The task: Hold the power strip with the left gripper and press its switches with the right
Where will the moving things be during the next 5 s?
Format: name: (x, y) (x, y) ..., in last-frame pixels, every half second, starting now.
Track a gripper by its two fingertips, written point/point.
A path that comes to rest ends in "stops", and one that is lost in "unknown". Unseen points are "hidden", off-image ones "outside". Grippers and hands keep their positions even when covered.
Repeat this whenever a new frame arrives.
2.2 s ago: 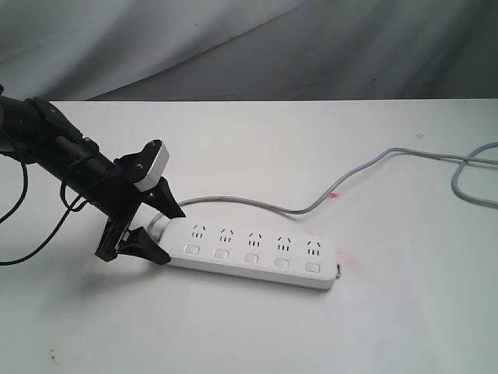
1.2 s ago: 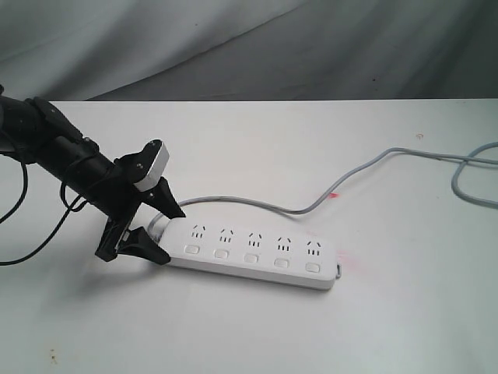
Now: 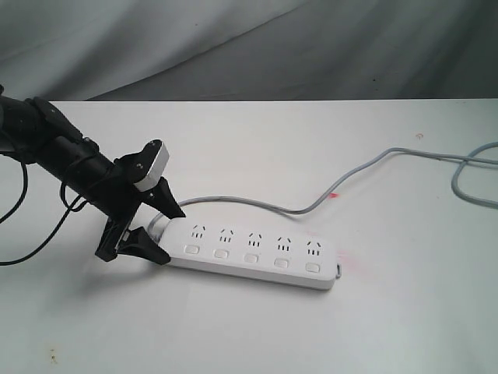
robot's left gripper: (184, 224)/(171, 263) (184, 224)/(171, 263) (186, 223)/(173, 262) (186, 210)/(169, 265) (157, 101)/(159, 143) (105, 15)/(105, 16) outside outside outside outside outside

